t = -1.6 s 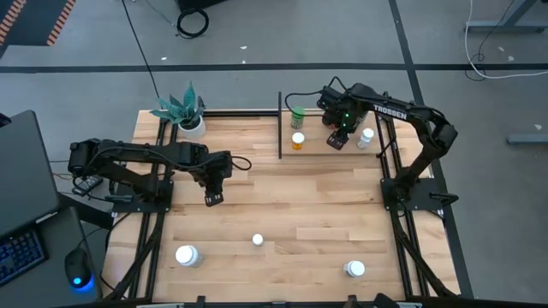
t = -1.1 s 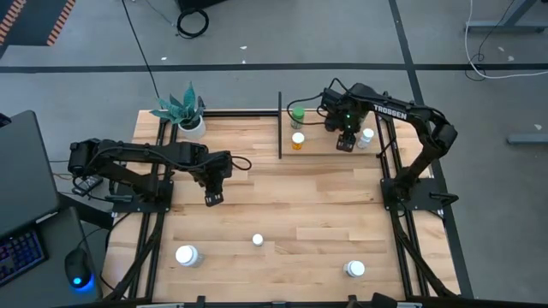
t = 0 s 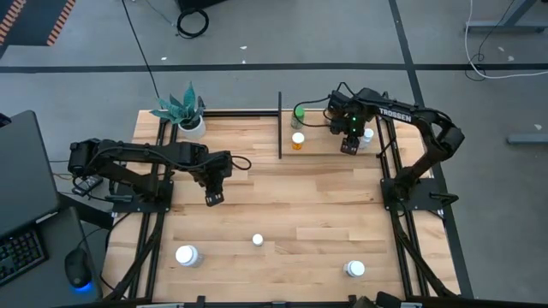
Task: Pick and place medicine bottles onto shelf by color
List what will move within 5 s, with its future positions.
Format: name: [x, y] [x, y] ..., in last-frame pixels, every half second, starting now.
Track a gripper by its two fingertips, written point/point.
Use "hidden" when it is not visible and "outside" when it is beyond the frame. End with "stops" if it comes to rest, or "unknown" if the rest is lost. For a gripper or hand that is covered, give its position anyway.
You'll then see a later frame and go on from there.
robot's left gripper: [219, 185]/[221, 193] [219, 185]/[221, 193] [219, 187]/[221, 195] [218, 187]/[220, 196] [222, 191]/[224, 200] [235, 196]/[233, 208] [235, 196]/[234, 208] [237, 195]/[236, 206] [242, 194]/[241, 205] stops
robot's right gripper: [349, 148]/[351, 139] [346, 142]/[349, 133] [347, 144]/[350, 136] [347, 146]/[351, 135] [343, 150]/[351, 140] [339, 192]/[353, 185] [329, 247]/[345, 245] [343, 263]/[360, 261] [350, 273]/[367, 268] stops

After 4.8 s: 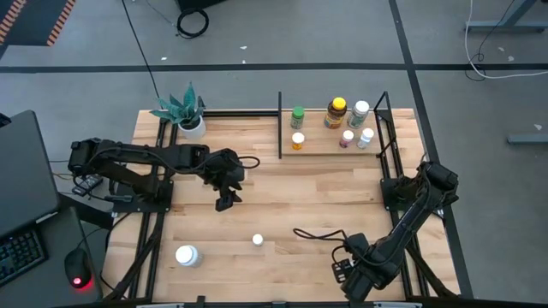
medium white bottle: hidden hidden hidden hidden [319, 160] [325, 147] [329, 140] [329, 139] [329, 138] [330, 138] hidden
robot's left gripper: [242, 190]/[242, 201] [241, 191]/[241, 202] [241, 191]/[241, 201] [234, 194]/[236, 204] [233, 194]/[235, 202] [233, 195]/[236, 202] [233, 195]/[236, 202] [233, 194]/[236, 201] [233, 194]/[236, 201] [242, 193]/[242, 201] [242, 205]/[238, 217]
robot's right gripper: [351, 269]/[367, 265] [350, 273]/[365, 268] [347, 264]/[359, 260] [319, 205]/[328, 196] [326, 160]/[328, 149] [329, 150]/[330, 140] [334, 141]/[335, 131] [332, 140]/[334, 129] [331, 141]/[335, 128] [332, 147]/[341, 135] [323, 182]/[334, 169]

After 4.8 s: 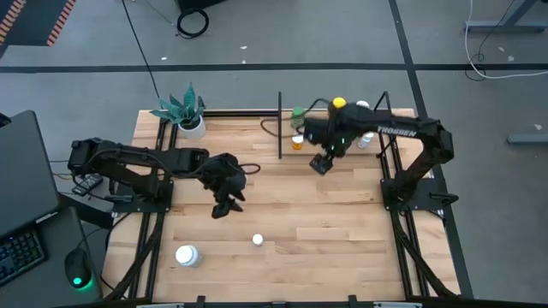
large white bottle: [188, 256] [188, 256] [188, 256] [188, 256] [188, 256] [188, 256] [188, 256] [188, 256] [188, 256] hidden [224, 204]
robot's left gripper: [245, 201]/[243, 211] [232, 204]/[227, 218] [184, 216]/[179, 230] [179, 241]/[175, 257] [182, 246]/[177, 268] [186, 242]/[180, 268] [186, 244]/[181, 268] [189, 247]/[184, 267] [187, 248]/[183, 267] [182, 238]/[177, 254] [212, 200]/[209, 214]
robot's right gripper: [323, 166]/[334, 154] [319, 211]/[332, 200] [306, 223]/[318, 215] [309, 219]/[321, 210] [306, 216]/[317, 207] [306, 216]/[316, 206] [306, 216]/[316, 206] [305, 217]/[316, 207] [306, 218]/[316, 209] [307, 221]/[317, 212] [310, 229]/[321, 219]

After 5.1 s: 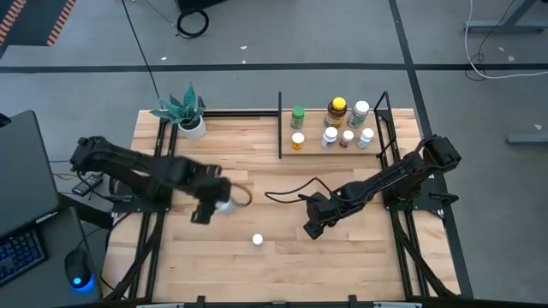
large white bottle: [224, 204] [258, 181] [285, 175] [293, 175] stops
robot's left gripper: [219, 194]/[216, 209] [252, 167]/[248, 182] [282, 162]/[277, 176] [291, 164]/[287, 177] [290, 162]/[287, 179] [278, 148]/[278, 167] [260, 141]/[262, 160] [232, 150]/[237, 168] [218, 154]/[225, 171] [221, 156]/[227, 174] [222, 157]/[227, 175]
robot's right gripper: [311, 231]/[321, 221] [313, 237]/[325, 229] [328, 238]/[342, 233] [328, 239]/[341, 234] [326, 238]/[340, 232] [320, 225]/[332, 218] [314, 198]/[322, 188] [295, 183]/[302, 168] [290, 180]/[299, 162] [287, 181]/[298, 164] [288, 180]/[297, 166]

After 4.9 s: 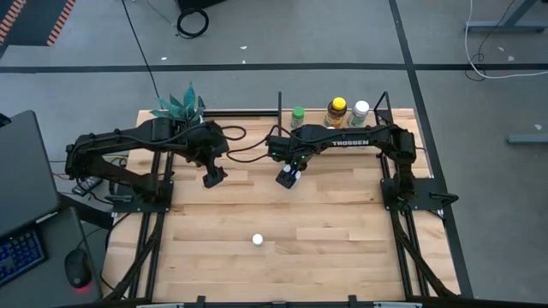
large white bottle: [291, 175] [291, 175] [297, 165] [303, 146] [309, 127] [315, 113] [318, 117] [320, 120] [318, 119] stops
robot's right gripper: [288, 180]/[297, 166] [289, 178]/[296, 167] [295, 170]/[302, 159] [298, 137]/[306, 126] [306, 119]/[315, 109] [312, 110]/[322, 101] [314, 112]/[324, 104] [316, 119]/[325, 111] [311, 117]/[320, 108] stops

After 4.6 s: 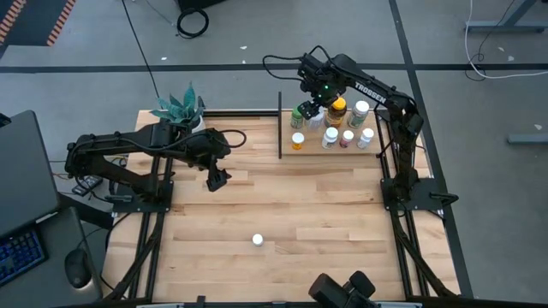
robot's left gripper: [224, 158]/[231, 176] [224, 158]/[231, 176] [224, 158]/[231, 176] [226, 157]/[233, 176] [233, 155]/[239, 174] [219, 168]/[219, 190] [215, 173]/[216, 193] [215, 178]/[217, 197] [214, 176]/[216, 195] [207, 167]/[210, 186] [207, 166]/[210, 185]
robot's right gripper: [311, 115]/[321, 107] [313, 118]/[323, 111] [311, 120]/[321, 112] [312, 121]/[326, 112] [307, 130]/[323, 119] [280, 176]/[295, 163] [252, 214]/[264, 202] [253, 245]/[260, 228] [254, 246]/[258, 227] stops

